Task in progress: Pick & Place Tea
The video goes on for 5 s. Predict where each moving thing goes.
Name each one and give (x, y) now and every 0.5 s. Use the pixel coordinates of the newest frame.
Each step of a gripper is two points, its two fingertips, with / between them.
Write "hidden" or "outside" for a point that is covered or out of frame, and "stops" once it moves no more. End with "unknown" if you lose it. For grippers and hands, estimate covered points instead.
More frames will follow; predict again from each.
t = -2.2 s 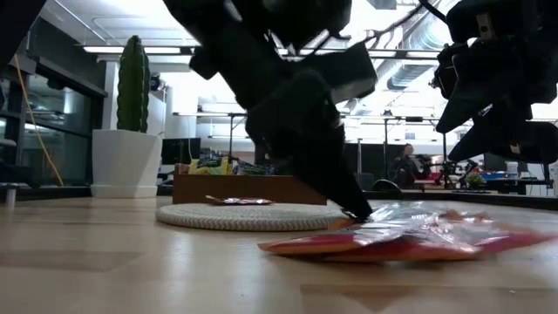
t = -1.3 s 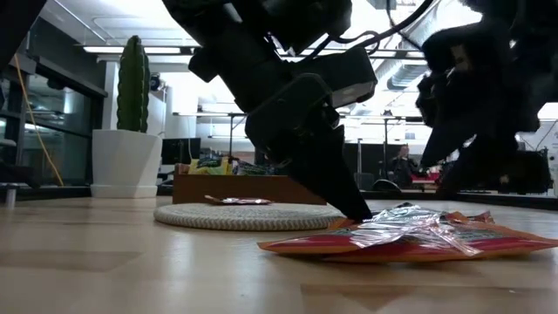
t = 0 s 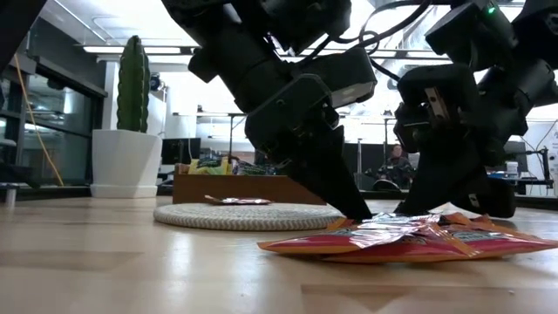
dark green tea packet: (398, 219) (395, 210) (386, 158) (376, 106) (367, 54) (325, 57) (302, 66) (282, 67) (279, 68) (275, 74) (262, 103)
robot's left gripper: (362, 227)/(362, 227) (377, 167)/(377, 167) (339, 133)/(339, 133) (291, 93)/(291, 93) (278, 49)/(278, 49) (282, 42)/(276, 19) (283, 50)/(278, 24) (281, 60)/(277, 35) (278, 64)/(276, 49) (277, 62)/(277, 62) (265, 93)/(265, 93)
robot's right gripper: (408, 215)/(408, 216) (402, 200)/(402, 200) (422, 143)/(422, 143) (427, 64)/(427, 64) (371, 35)/(371, 35) (325, 37)/(325, 37) (305, 51)/(305, 51) (284, 48)/(284, 48) (279, 46)/(279, 46) (280, 48)/(280, 48) (304, 54)/(304, 54)

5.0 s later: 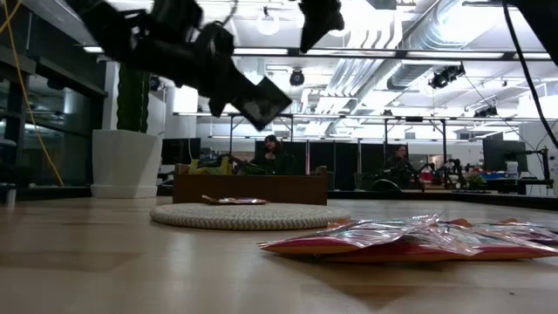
dark green tea packet: (262, 103) (248, 121) (254, 130) (257, 142) (258, 150) (251, 168) stops
robot's left gripper: (265, 93)/(265, 93) (245, 107)/(245, 107) (257, 121)/(257, 121) (253, 143)/(253, 143) (265, 141)/(267, 136) (267, 131)/(272, 122) (252, 115)/(253, 109) (227, 112)/(226, 107) (191, 98)/(189, 93) (177, 94)/(175, 89) (175, 92)/(173, 86)
robot's right gripper: (304, 54)/(304, 54) (330, 30)/(330, 30) (337, 33)/(337, 33) (359, 43)/(359, 43) (366, 48)/(366, 48) (364, 46)/(364, 46) (306, 65)/(306, 65) (272, 120)/(273, 122) (276, 124)/(279, 131) (274, 155)/(276, 160) (273, 165)/(275, 171)

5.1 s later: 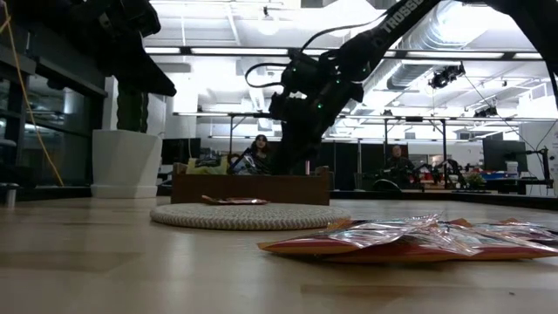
dark green tea packet: (250, 169) (250, 169) (251, 168) (252, 159) (253, 148) (254, 141) (253, 140) (250, 142) (251, 147) (251, 152) (252, 156)
robot's right gripper: (272, 169)/(275, 174) (273, 171)/(275, 174) (274, 172)/(274, 173) (279, 161)/(279, 161) (275, 142)/(275, 142) (277, 128)/(277, 128) (280, 133)/(280, 133) (275, 141)/(275, 141) (278, 145)/(278, 145) stops

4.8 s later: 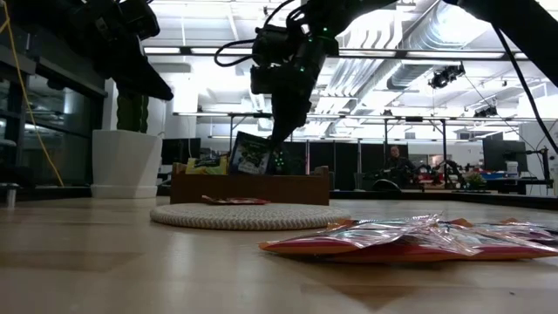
dark green tea packet: (251, 155) (253, 156) (254, 157) (253, 169) (252, 176) stops
robot's left gripper: (172, 96)/(170, 91) (172, 96)/(170, 91) (172, 95)/(169, 90) (171, 95)/(169, 90) (171, 95)/(169, 90) (179, 116)/(176, 111) (175, 148)/(173, 144) (173, 162)/(172, 158) (176, 184)/(177, 179) (190, 179)/(192, 174) (188, 186)/(189, 181)
robot's right gripper: (275, 146)/(275, 146) (278, 147)/(278, 147) (279, 147)/(279, 147) (279, 146)/(279, 148) (282, 127)/(284, 134) (267, 124)/(267, 127) (262, 184)/(262, 184) (257, 196)/(257, 196) (266, 211)/(266, 211) (266, 211)/(266, 211) (267, 204)/(267, 204)

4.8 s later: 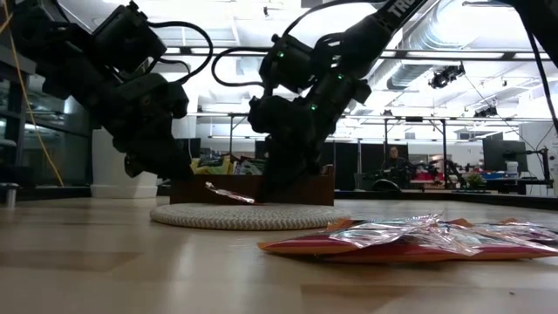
dark green tea packet: (255, 176) (255, 176) (255, 176) (255, 176) (257, 176) (260, 176) (261, 176) (264, 176) stops
red tea packet: (235, 194) (238, 194) (240, 194) (240, 194) (240, 195) (240, 194) (241, 181) (249, 133) (257, 85) (270, 53) (271, 52)
wooden tea box: (253, 189) (253, 189) (253, 189) (253, 189) (255, 189) (259, 189) (260, 189) (264, 189) stops
robot's left gripper: (189, 180)/(191, 175) (200, 178)/(202, 172) (204, 180)/(213, 164) (197, 199)/(212, 178) (225, 194)/(241, 172) (226, 193)/(227, 192) (226, 193)/(227, 193) (248, 150)/(248, 150) (236, 90)/(236, 90) (253, 54)/(253, 54) (254, 54)/(254, 54)
robot's right gripper: (267, 209)/(267, 209) (265, 201)/(265, 201) (265, 200)/(265, 200) (265, 200)/(265, 200) (265, 200)/(265, 200) (267, 198)/(267, 198) (271, 123)/(271, 123) (315, 27)/(315, 28) (344, 18)/(344, 19) (311, 22)/(311, 26) (269, 16)/(272, 41)

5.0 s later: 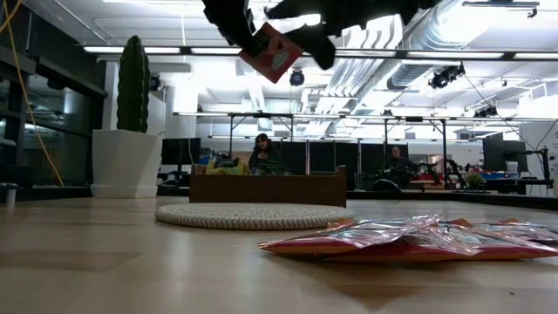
red tea packet: (271, 52) (267, 56) (262, 60) (265, 66) (289, 90) (306, 116) (310, 134) (314, 152) (315, 165) (316, 171) (317, 176)
robot's left gripper: (254, 54)/(254, 54) (250, 57)/(250, 57) (249, 57)/(249, 57) (244, 62)/(243, 62) (234, 67)/(231, 65) (227, 58)/(226, 55) (230, 63)/(230, 50) (240, 39)/(238, 24) stops
robot's right gripper: (269, 16)/(272, 41) (253, 28)/(256, 46) (254, 35)/(255, 39) (257, 42)/(257, 42) (282, 63)/(282, 63) (303, 93)/(303, 93) (321, 119)/(321, 119) (316, 134)/(316, 134) (314, 146)/(314, 146) (315, 151)/(315, 151) (315, 150)/(323, 158)

